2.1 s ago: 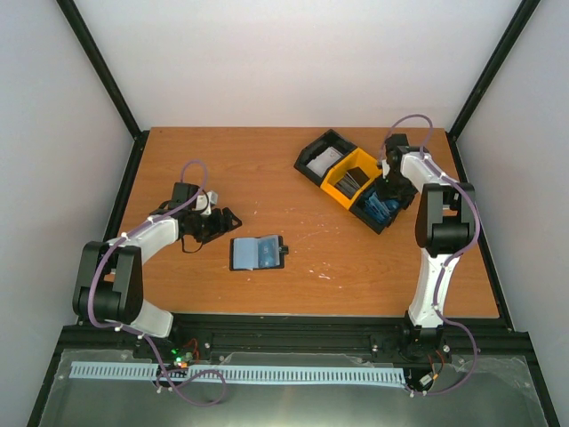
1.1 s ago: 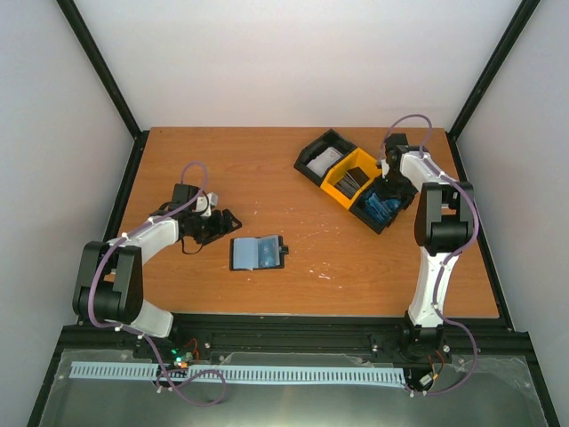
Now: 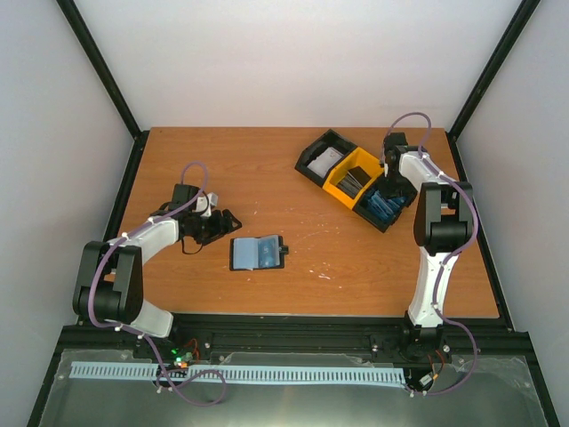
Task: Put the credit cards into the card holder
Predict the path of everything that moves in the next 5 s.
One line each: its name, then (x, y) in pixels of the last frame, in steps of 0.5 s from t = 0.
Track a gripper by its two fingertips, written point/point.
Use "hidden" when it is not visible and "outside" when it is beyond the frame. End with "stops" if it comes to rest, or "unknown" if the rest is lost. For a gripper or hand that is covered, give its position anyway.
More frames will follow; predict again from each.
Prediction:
black and yellow three-compartment bin: (356, 180) (353, 182) (348, 187) (344, 190) (344, 190) (344, 190) (344, 190) (346, 189) stops
blue credit card: (387, 206) (383, 209) (374, 217) (368, 222) (368, 222) (368, 222) (368, 222) (371, 220) (375, 218) stops
robot's right gripper: (390, 198)/(398, 196) (371, 212)/(382, 210) (359, 220)/(369, 217) (351, 215)/(364, 212) (365, 208)/(378, 206) (365, 214)/(375, 211) (364, 214)/(375, 211) (368, 211)/(375, 209) (373, 209)/(379, 207) (377, 207)/(382, 205) (378, 214)/(387, 211)

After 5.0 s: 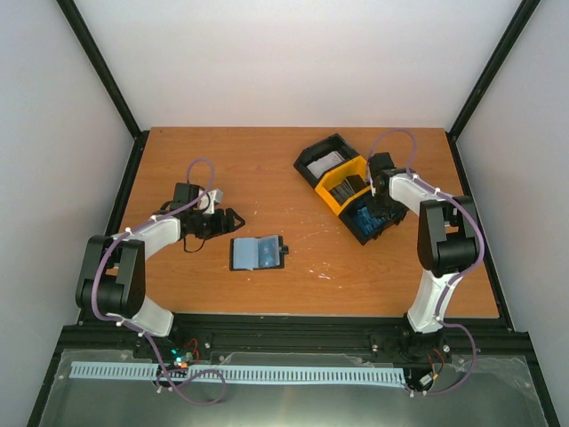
blue credit card: (377, 216) (377, 216) (378, 215) (379, 214) (381, 213) (384, 210) (387, 207) (387, 207) (387, 207) (381, 210) (371, 215)
robot's left gripper: (226, 228)/(243, 222) (226, 228)/(243, 222) (226, 227)/(243, 221) (226, 227)/(243, 221) (225, 227)/(243, 221) (225, 227)/(243, 221) (225, 227)/(243, 221) (224, 225)/(242, 220) (225, 206)/(243, 201) (228, 190)/(249, 184) (257, 194)/(276, 190)
robot's right gripper: (379, 214)/(388, 211) (384, 211)/(391, 209) (380, 211)/(389, 208) (378, 207)/(383, 204) (379, 203)/(382, 201) (388, 200)/(392, 198) (385, 194)/(396, 189) (380, 171)/(394, 168) (398, 166)/(415, 167) (390, 193)/(406, 197) (377, 201)/(393, 204)

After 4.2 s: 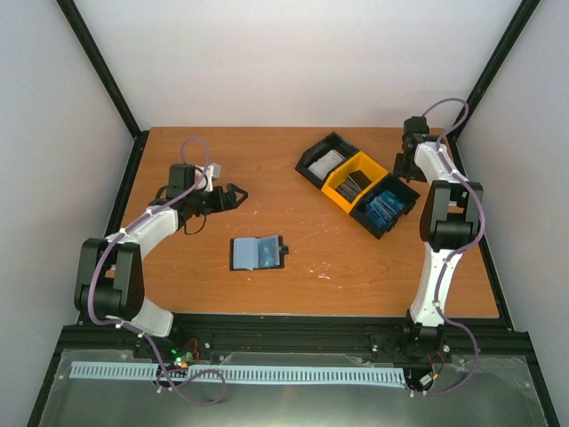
black and yellow three-compartment bin: (357, 183) (350, 186) (344, 189) (338, 191) stops
blue credit card: (387, 207) (377, 212) (367, 217) (357, 223) (347, 228) stops
robot's left gripper: (226, 200)/(246, 194) (233, 189)/(253, 182) (276, 198)/(292, 197) (293, 219)/(306, 217) (304, 221)/(316, 217) stops
robot's right gripper: (401, 176)/(418, 178) (380, 205)/(396, 209) (368, 190)/(383, 192) (343, 223)/(354, 222) (345, 222)/(356, 221) (345, 222)/(356, 220) (349, 219)/(358, 218) (356, 213)/(362, 212) stops

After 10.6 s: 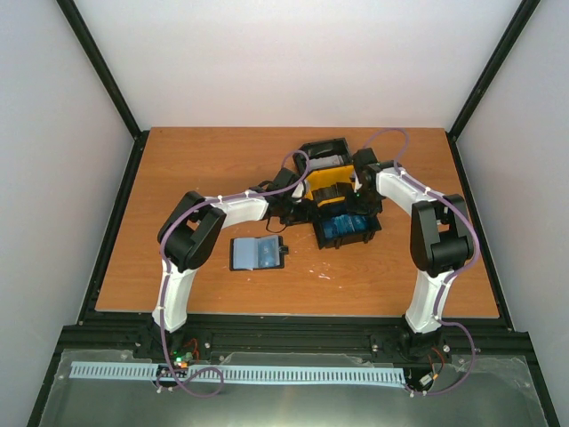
blue credit card: (350, 225) (350, 225) (350, 225) (354, 224) (357, 223) (361, 221) (361, 212) (334, 189) (322, 173) (316, 173) (314, 175)
robot's left gripper: (304, 221)/(320, 219) (304, 221)/(320, 219) (304, 221)/(320, 219) (304, 221)/(320, 219) (304, 221)/(320, 219) (304, 221)/(320, 219) (294, 219)/(316, 218) (292, 181)/(314, 185) (305, 179)/(312, 179) (316, 177)/(316, 177) (311, 179)/(311, 179)
robot's right gripper: (350, 215)/(362, 215) (348, 219)/(361, 218) (351, 219)/(361, 218) (355, 214)/(365, 214) (363, 211)/(367, 211) (365, 216)/(366, 216) (367, 197)/(368, 197) (332, 182)/(333, 182) (322, 166)/(323, 166) (317, 164)/(318, 164) (322, 156)/(324, 158)

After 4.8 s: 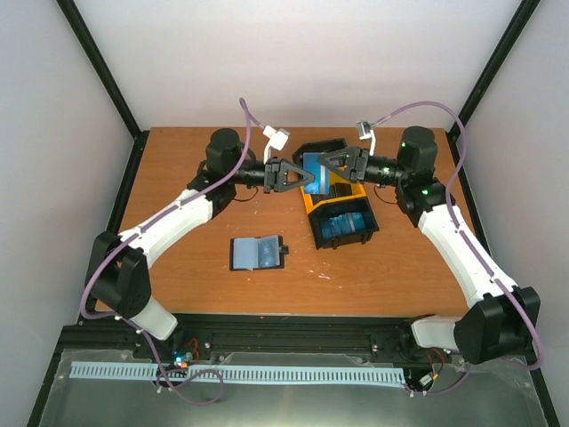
blue credit card: (316, 173) (311, 179) (310, 185) (308, 189) (308, 192) (309, 190) (310, 187) (311, 180) (313, 175) (315, 173) (317, 173)
robot's left gripper: (314, 179)/(314, 179) (308, 184)/(308, 184) (307, 191)/(307, 191) (305, 195)/(305, 196) (304, 198)/(304, 199) (305, 200)/(305, 200) (307, 192)/(307, 192) (308, 181)/(308, 182) (306, 176)/(306, 177) (310, 177)/(310, 177) (313, 176)/(313, 176)
robot's right gripper: (319, 159)/(322, 161) (323, 154)/(324, 155) (322, 167)/(324, 167) (320, 171)/(321, 171) (319, 174)/(320, 176) (322, 179)/(322, 178) (317, 185)/(319, 182) (316, 183)/(316, 183) (319, 176)/(319, 176) (324, 169)/(324, 169) (323, 160)/(324, 162)

